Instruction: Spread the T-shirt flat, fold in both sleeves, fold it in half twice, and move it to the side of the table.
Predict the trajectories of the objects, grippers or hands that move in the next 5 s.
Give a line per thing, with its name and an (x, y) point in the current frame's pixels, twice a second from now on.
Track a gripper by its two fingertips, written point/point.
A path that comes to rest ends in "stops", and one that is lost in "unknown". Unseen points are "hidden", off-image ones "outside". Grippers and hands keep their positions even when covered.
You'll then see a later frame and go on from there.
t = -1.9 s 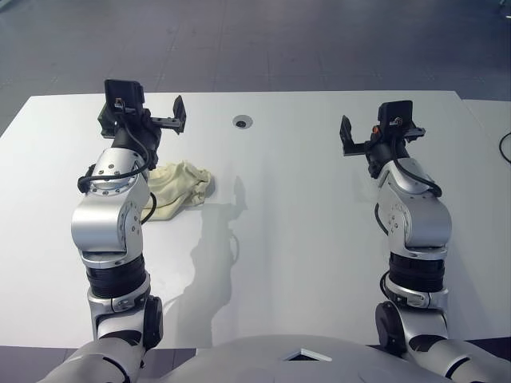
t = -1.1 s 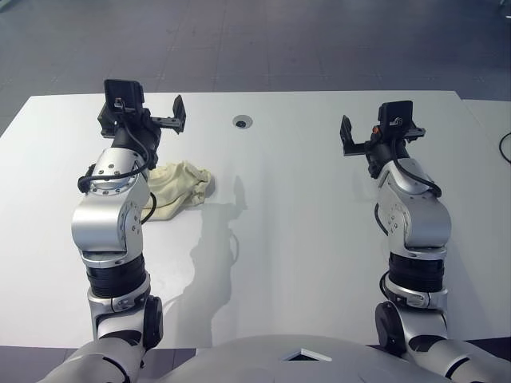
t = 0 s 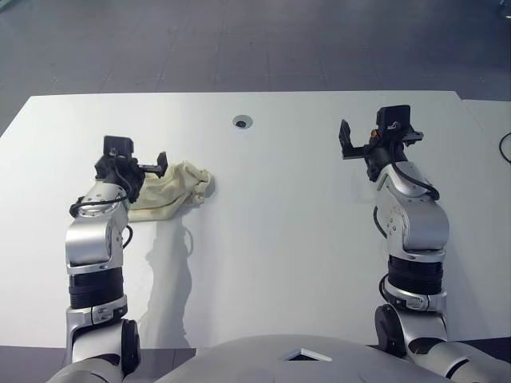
pale yellow T-shirt: (153, 190) (175, 197) (211, 214) (230, 223) stops
left gripper: (164, 152)/(105, 153) (204, 185)/(153, 184) (247, 204)/(201, 197) (241, 166)/(200, 158) (221, 136)/(182, 129) (214, 132)/(173, 125) (207, 128)/(164, 121) (206, 130)/(164, 123) (206, 131)/(163, 124) stops
right gripper: (343, 120)/(405, 114) (343, 120)/(404, 114) (343, 120)/(404, 115) (308, 140)/(352, 128) (278, 172)/(307, 154) (266, 206)/(289, 183) (255, 239)/(272, 211) (252, 241)/(272, 214) (257, 238)/(273, 216) (264, 233)/(276, 219) (271, 228)/(278, 221)

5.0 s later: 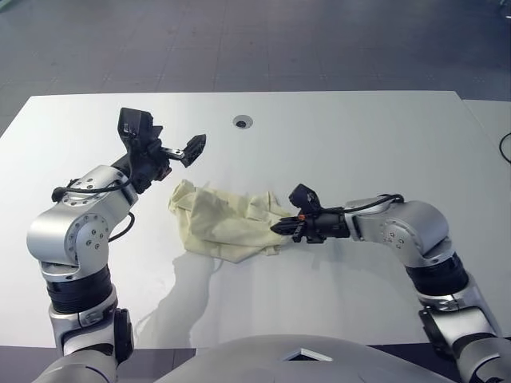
pale yellow T-shirt: (231, 223) (238, 223) (242, 223) (242, 223) (243, 221) (247, 204) (255, 163) (266, 93) (269, 55) (261, 45) (253, 60)
left gripper: (205, 135)/(163, 127) (218, 176)/(198, 150) (226, 202)/(223, 169) (226, 206)/(228, 184) (225, 202)/(224, 194) (222, 169)/(219, 162) (215, 113)/(212, 107) (204, 41)/(203, 37) outside outside outside
right gripper: (271, 228)/(278, 221) (279, 224)/(285, 216) (282, 222)/(289, 213) (280, 222)/(286, 213) (280, 214)/(286, 207) (285, 165)/(291, 159) (296, 100)/(302, 95) (314, 30)/(319, 26) outside outside outside

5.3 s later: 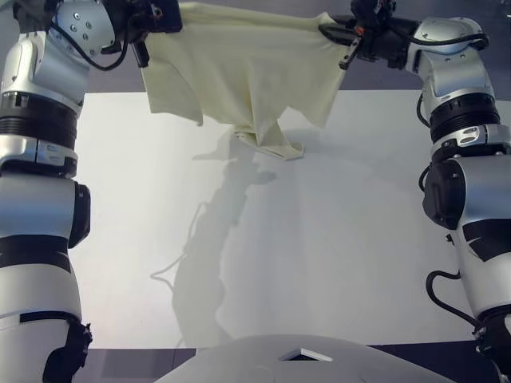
pale yellow T-shirt: (248, 69) (258, 132) (262, 191) (264, 230) (263, 238) (263, 240) (263, 240) (267, 241) (271, 243) (273, 246) (274, 247)
left gripper: (179, 22)/(177, 18) (190, 106)/(188, 101) (201, 212)/(200, 207) (210, 288)/(212, 281) (212, 264)/(215, 246) (216, 217)/(217, 180) (225, 232)/(227, 189) (224, 237)/(228, 194) (229, 221)/(229, 177) (238, 194)/(229, 147) (234, 144)/(209, 101)
right gripper: (319, 29)/(327, 19) (329, 108)/(337, 97) (326, 213)/(331, 202) (323, 285)/(324, 274) (322, 257)/(320, 240) (309, 180)/(321, 152) (299, 169)/(323, 140) (315, 167)/(333, 134) (321, 147)/(339, 109) (314, 122)/(339, 82) (301, 144)/(327, 106)

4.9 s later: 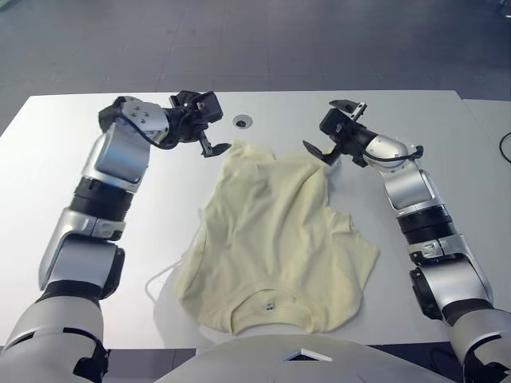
pale yellow T-shirt: (274, 247) (274, 246) (272, 241) (270, 236) (269, 235) (269, 235) (269, 235) (269, 235) (269, 233) (254, 224) (248, 218)
left gripper: (232, 145)/(209, 97) (231, 148)/(203, 115) (215, 155)/(188, 125) (198, 147)/(166, 121) (186, 153)/(152, 131) (192, 201)/(161, 185) (198, 249)/(171, 238) (198, 279)/(182, 273) (188, 271)/(184, 269) (160, 241)/(157, 239) (166, 222)/(163, 219)
right gripper: (303, 141)/(329, 103) (293, 155)/(317, 117) (295, 154)/(320, 120) (307, 130)/(338, 100) (313, 122)/(351, 97) (334, 149)/(373, 139) (356, 176)/(395, 181) (367, 191)/(406, 205) (363, 189)/(402, 202) stops

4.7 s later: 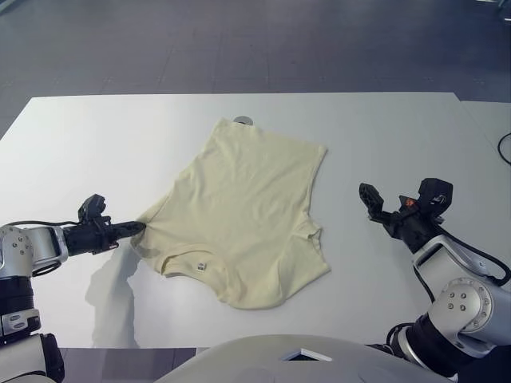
pale yellow T-shirt: (244, 219) (251, 216) (257, 217) (258, 217) (258, 217) (258, 217) (258, 217) (261, 217) (263, 216) (265, 213) (265, 212)
left gripper: (145, 227)/(142, 224) (180, 219)/(177, 216) (217, 233)/(212, 230) (214, 198)/(207, 202) (219, 224)/(206, 226) (226, 233)/(211, 236) (229, 231)/(215, 237) (221, 228)/(214, 233) (217, 219)/(213, 224) (219, 196)/(215, 201) (219, 199)/(214, 204)
right gripper: (361, 184)/(400, 196) (366, 189)/(405, 203) (359, 188)/(399, 201) (356, 186)/(395, 200) (353, 186)/(393, 199) (352, 186)/(391, 199) (350, 185)/(389, 198) (345, 185)/(384, 197) (341, 188)/(380, 198) (317, 221)/(352, 215) (294, 265)/(321, 235)

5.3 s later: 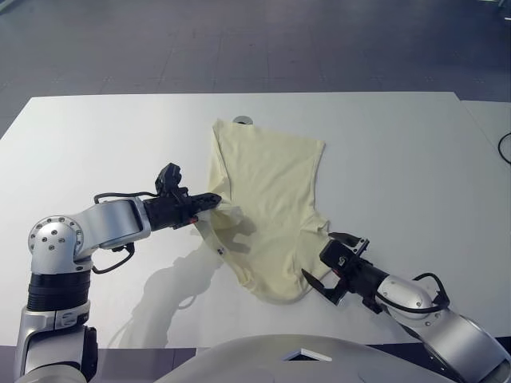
pale yellow T-shirt: (266, 211) (271, 218) (274, 219) (275, 220) (275, 220) (275, 220) (275, 220) (275, 220) (273, 221) (266, 223) (259, 226)
left gripper: (221, 198)/(216, 203) (230, 207)/(223, 214) (241, 218)/(233, 225) (245, 224)/(236, 230) (247, 219)/(238, 224) (248, 231)/(240, 236) (248, 241)/(240, 246) (243, 242)/(237, 246) (227, 243)/(222, 245) (193, 245)/(188, 247) (160, 247)/(153, 248)
right gripper: (302, 270)/(328, 235) (314, 270)/(339, 232) (320, 268)/(343, 230) (320, 265)/(344, 228) (320, 263)/(346, 227) (319, 262)/(345, 227) (319, 262)/(345, 226) (319, 262)/(345, 226) (320, 262)/(347, 226) (324, 263)/(352, 228) (328, 264)/(358, 230)

